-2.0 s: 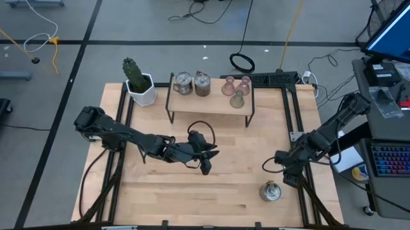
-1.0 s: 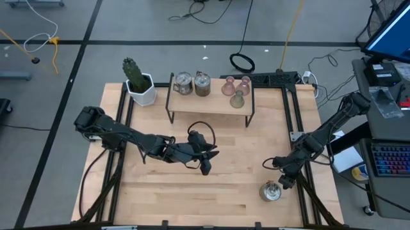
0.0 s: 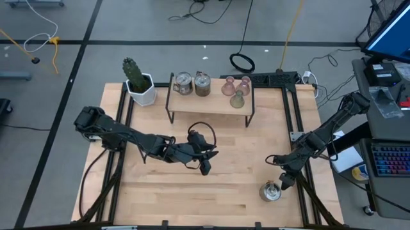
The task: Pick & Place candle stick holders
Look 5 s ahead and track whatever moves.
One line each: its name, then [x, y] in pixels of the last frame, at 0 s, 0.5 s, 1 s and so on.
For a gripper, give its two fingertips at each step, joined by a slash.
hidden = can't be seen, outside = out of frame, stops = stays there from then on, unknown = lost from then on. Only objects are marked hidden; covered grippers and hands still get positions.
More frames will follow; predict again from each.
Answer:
robot's right gripper: [283, 191]/[286, 186] [281, 189]/[284, 184] [276, 187]/[281, 182] [277, 188]/[282, 181] [278, 189]/[282, 180] [277, 194]/[278, 185] [276, 195]/[277, 186] [276, 194]/[278, 185] [277, 196]/[280, 189] stops

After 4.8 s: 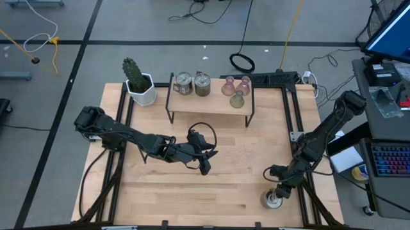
metal candle holder with orange markings: [271, 199] [274, 191] [254, 199] [248, 193] [243, 188] [239, 184] [236, 182] [234, 181] [233, 181] stops
robot's left gripper: [216, 147]/[218, 151] [216, 147]/[218, 151] [216, 147]/[219, 151] [217, 151]/[219, 155] [217, 155]/[219, 158] [213, 162]/[216, 165] [213, 169]/[218, 175] [216, 172]/[221, 178] [216, 172]/[221, 178] [217, 169]/[222, 175] [213, 177]/[218, 182]
robot's right gripper: [279, 193]/[280, 190] [279, 184]/[279, 184] [275, 184]/[275, 184] [267, 181]/[267, 181] [261, 178]/[261, 177] [252, 181]/[251, 173] [245, 179]/[244, 170] [241, 178]/[240, 169] [239, 177]/[238, 169] stops

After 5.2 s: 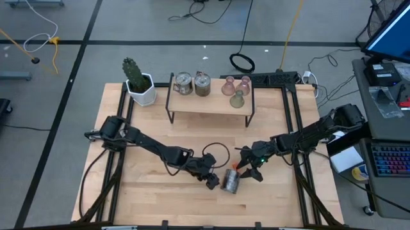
metal candle holder with orange markings: [231, 181] [231, 181] [231, 181] [231, 181] [231, 180] [233, 179] [233, 179] [231, 176] [229, 174] [232, 169] [237, 163]
robot's left gripper: [214, 180]/[219, 185] [214, 183]/[219, 189] [216, 189]/[220, 195] [224, 194]/[229, 201] [224, 191]/[229, 198] [226, 184]/[231, 190] [226, 182]/[231, 187] [226, 179]/[231, 185] [225, 178]/[231, 184] [226, 186]/[231, 191] [225, 180]/[230, 186]
robot's right gripper: [239, 177]/[237, 169] [237, 175]/[235, 167] [238, 176]/[235, 168] [238, 176]/[235, 168] [238, 176]/[235, 168] [239, 177]/[237, 170] [239, 176]/[239, 174] [239, 175]/[239, 175] [237, 174]/[237, 174] [239, 168]/[239, 168] [244, 165]/[244, 165]

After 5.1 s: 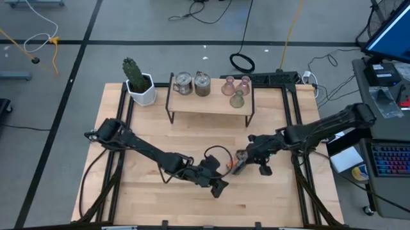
metal candle holder with orange markings: [238, 162] [243, 157] [242, 155] [238, 154] [235, 154] [235, 156] [236, 159] [234, 162] stops
robot's left gripper: [224, 178]/[229, 185] [224, 170]/[229, 177] [225, 168]/[230, 175] [225, 166]/[230, 175] [225, 166]/[229, 181] [226, 166]/[230, 182] [224, 155]/[230, 170] [225, 155]/[231, 169] [229, 158]/[234, 172] [230, 156]/[236, 169] [229, 156]/[236, 169]
robot's right gripper: [245, 164]/[245, 164] [251, 161]/[251, 161] [248, 158]/[248, 158] [242, 158]/[242, 158] [242, 158]/[242, 158] [244, 158]/[244, 158] [245, 163]/[245, 163] [241, 165]/[241, 165] [237, 167]/[237, 167] stops

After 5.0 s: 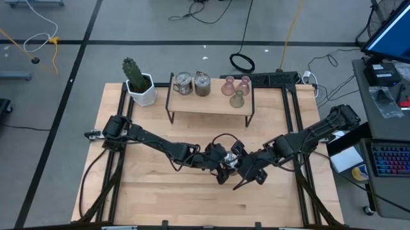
metal candle holder with orange markings: [231, 162] [221, 145] [210, 128] [201, 111] [197, 100] stops
robot's left gripper: [229, 156]/[236, 169] [226, 157]/[233, 169] [216, 145]/[224, 157] [197, 105]/[209, 114] [191, 94]/[204, 100] [191, 98]/[205, 101] [189, 97]/[204, 101] [189, 96]/[204, 100] [189, 94]/[204, 98] [188, 90]/[204, 95] [199, 98]/[214, 104]
robot's right gripper: [235, 166]/[235, 166] [238, 164]/[235, 159] [258, 152]/[257, 145] [264, 150]/[264, 144] stops

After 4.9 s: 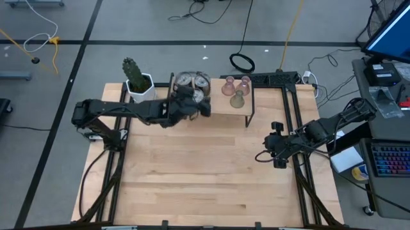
robot's left gripper: [195, 91]/[210, 96] [200, 111]/[214, 119] [194, 105]/[209, 112] [192, 103]/[207, 110] [196, 109]/[211, 118] [182, 122]/[193, 136] [173, 133]/[180, 145] [162, 135]/[166, 147] [166, 136]/[169, 147] [163, 124]/[166, 135] [154, 120]/[157, 132]
robot's right gripper: [263, 151]/[263, 144] [263, 151]/[263, 145] [263, 151]/[263, 145] [263, 151]/[263, 145] [264, 153]/[263, 147] [264, 155]/[264, 149] [258, 157]/[257, 151] [271, 156]/[268, 149] [272, 162]/[269, 156] [286, 154]/[282, 149] [287, 148]/[284, 142]

